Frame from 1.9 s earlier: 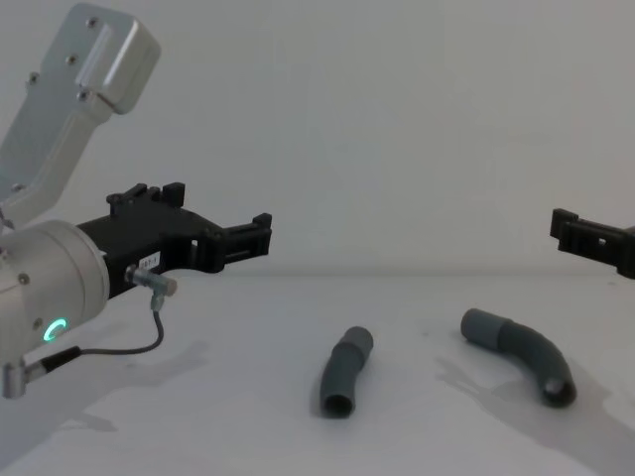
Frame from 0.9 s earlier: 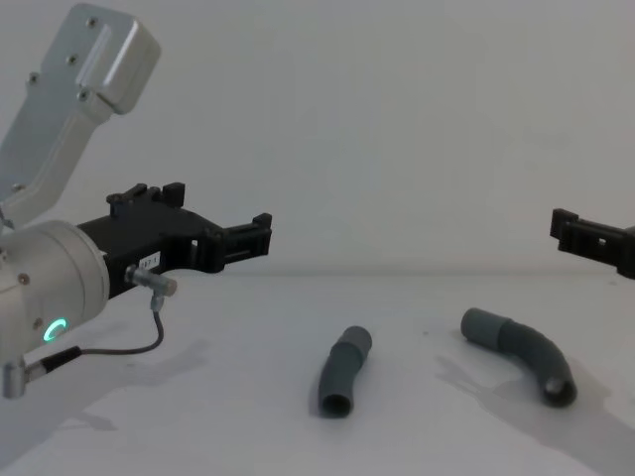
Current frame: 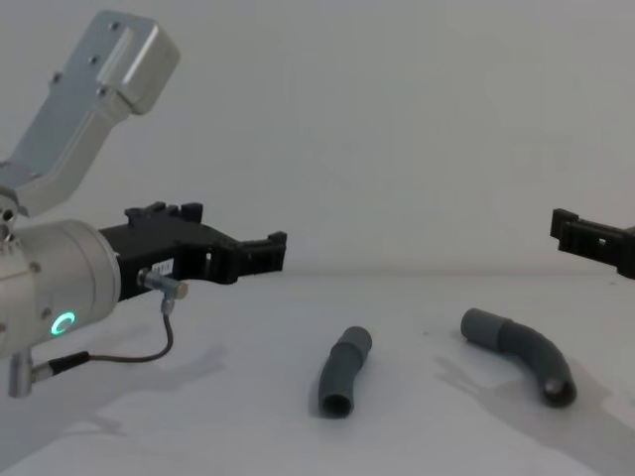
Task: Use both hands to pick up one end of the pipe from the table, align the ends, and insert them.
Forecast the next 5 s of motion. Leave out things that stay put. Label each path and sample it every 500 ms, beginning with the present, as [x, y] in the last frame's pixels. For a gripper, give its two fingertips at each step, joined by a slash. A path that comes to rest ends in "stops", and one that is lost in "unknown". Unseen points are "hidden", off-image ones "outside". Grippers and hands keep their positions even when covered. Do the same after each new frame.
robot's left gripper: [201, 211]/[281, 244] [237, 250]/[311, 280] [297, 294]/[369, 318] [325, 309]/[397, 332] [325, 319]/[398, 343] [324, 330]/[398, 355] [323, 336]/[397, 362] [321, 340]/[395, 366] [319, 348]/[389, 379] [331, 358]/[375, 378] [338, 362]/[363, 374]

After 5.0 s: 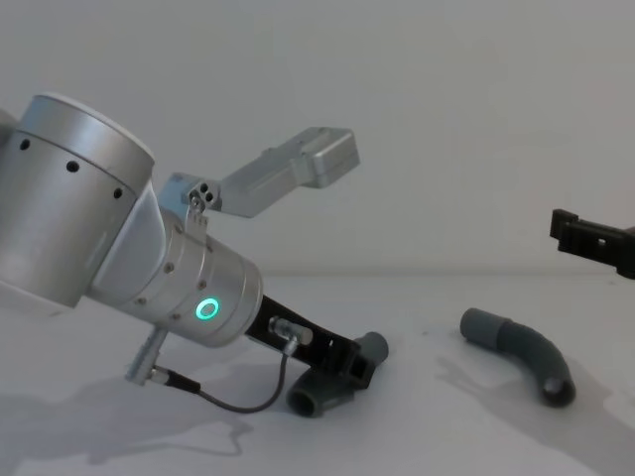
gray hose with white connector: [342, 373] [342, 373] [342, 373] [342, 373] [342, 373] [342, 373] [342, 373] [342, 373] [342, 373] [342, 373] [342, 355]
gray hose with wide socket: [526, 349] [526, 349] [526, 349] [526, 349] [526, 349] [526, 349] [526, 349] [526, 349] [527, 349] [528, 349] [527, 328]
robot's right gripper: [556, 216]/outside [528, 239]/[614, 217] [505, 277]/[587, 253] [500, 300]/[580, 278] [491, 322]/[570, 300] [485, 334]/[564, 312] [485, 341]/[563, 320] [487, 348]/[565, 328] [497, 349]/[553, 335] [516, 345]/[538, 340] [517, 341]/[537, 336]

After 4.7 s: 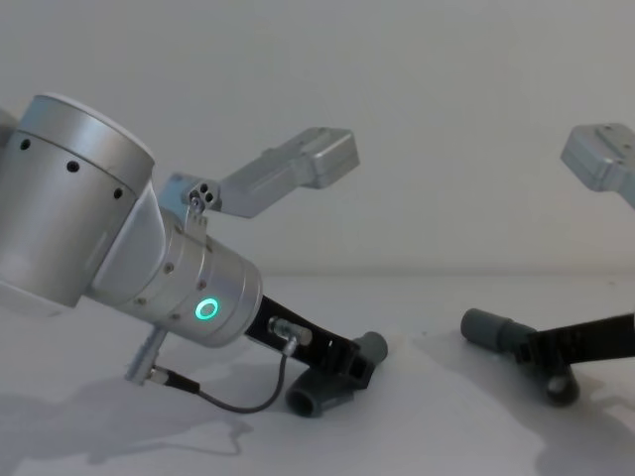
gray hose with white connector: [342, 373] [341, 343] [340, 313] [336, 288] [320, 285] [329, 287] [337, 297] [344, 309] [345, 322] [339, 331] [333, 332]
gray hose with wide socket: [528, 349] [526, 314] [524, 278] [525, 256] [540, 284] [555, 306] [560, 313] stops
robot's left gripper: [337, 363]/[362, 375] [332, 354]/[357, 367] [336, 299]/[358, 315] [343, 281]/[360, 299] [325, 281]/[338, 301] [334, 280]/[344, 301] [355, 298]/[365, 319] [359, 306]/[368, 327] [350, 319]/[358, 341] [346, 329]/[354, 351] [338, 329]/[346, 351]
robot's right gripper: [517, 345]/[537, 340] [515, 322]/[535, 318] [512, 263]/[531, 259] [512, 246]/[529, 240] [524, 276]/[536, 265] [546, 310]/[553, 295] [551, 313]/[557, 299] [555, 319]/[561, 304] stops

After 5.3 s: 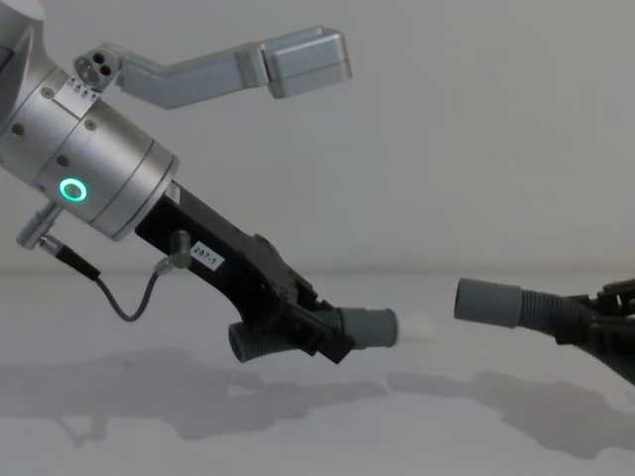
gray hose with white connector: [330, 330] [341, 323] [351, 319] [353, 320] [337, 326] [329, 319] [336, 307] [341, 298] [346, 294] [350, 296] [358, 296]
gray hose with wide socket: [564, 319] [563, 323] [563, 326] [563, 329] [564, 332] [561, 329] [556, 323] [556, 327] [553, 324] [549, 314] [548, 315]
robot's left gripper: [337, 327]/[345, 350] [347, 320]/[357, 342] [358, 316]/[368, 337] [360, 317]/[370, 338] [344, 324]/[354, 345] [333, 315]/[344, 336] [343, 303]/[355, 323] [347, 295]/[359, 314] [351, 292]/[364, 311] [354, 294]/[367, 313] [361, 286]/[374, 305]
robot's right gripper: [551, 322]/[558, 308] [551, 328]/[558, 314] [551, 331]/[557, 317] [552, 334]/[558, 320] [552, 336]/[559, 322] [549, 332]/[556, 318] [543, 323]/[551, 310] [543, 328]/[551, 315] [540, 323]/[549, 310] [537, 313]/[546, 301] [538, 319]/[547, 307]

